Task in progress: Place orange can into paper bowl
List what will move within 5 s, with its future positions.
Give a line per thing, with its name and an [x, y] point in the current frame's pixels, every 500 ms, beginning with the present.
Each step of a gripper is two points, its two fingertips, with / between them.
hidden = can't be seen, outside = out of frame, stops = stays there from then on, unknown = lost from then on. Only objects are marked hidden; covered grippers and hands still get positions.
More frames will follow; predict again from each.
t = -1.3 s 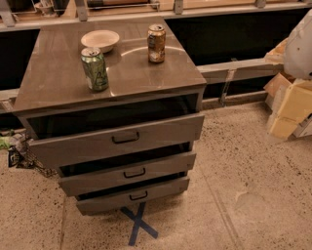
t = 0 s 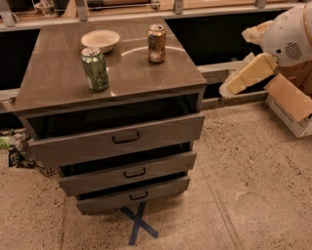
orange can: [156, 43] [156, 43] [156, 43] [156, 43] [156, 43] [156, 43] [156, 43] [156, 43] [156, 43] [155, 41] [148, 36]
robot gripper: [224, 93]/[231, 74] [189, 81]/[202, 68] [175, 75]/[190, 64] [169, 72]/[184, 62] [158, 69]/[173, 59] [153, 63]/[167, 54] [149, 58]/[163, 49] [144, 52]/[158, 43] [138, 48]/[154, 38] [140, 41]/[153, 31] [135, 34]/[147, 25]

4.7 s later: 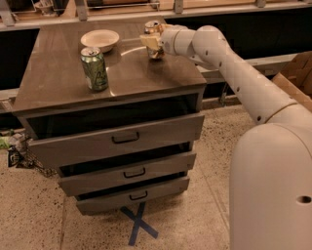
orange can: [155, 40] [145, 34] [135, 28] [125, 22] [115, 19] [106, 17] [101, 20] [99, 24] [101, 26] [100, 29] [99, 30]
robot gripper: [141, 38]/[153, 29] [131, 32]/[144, 23] [122, 26]/[134, 18] [112, 20]/[125, 12] [101, 15]/[114, 8] [92, 12]/[105, 6] [87, 15]/[100, 9] [86, 18]/[98, 13] [88, 20]/[100, 14] [80, 24]/[101, 14] [85, 19]/[105, 10]

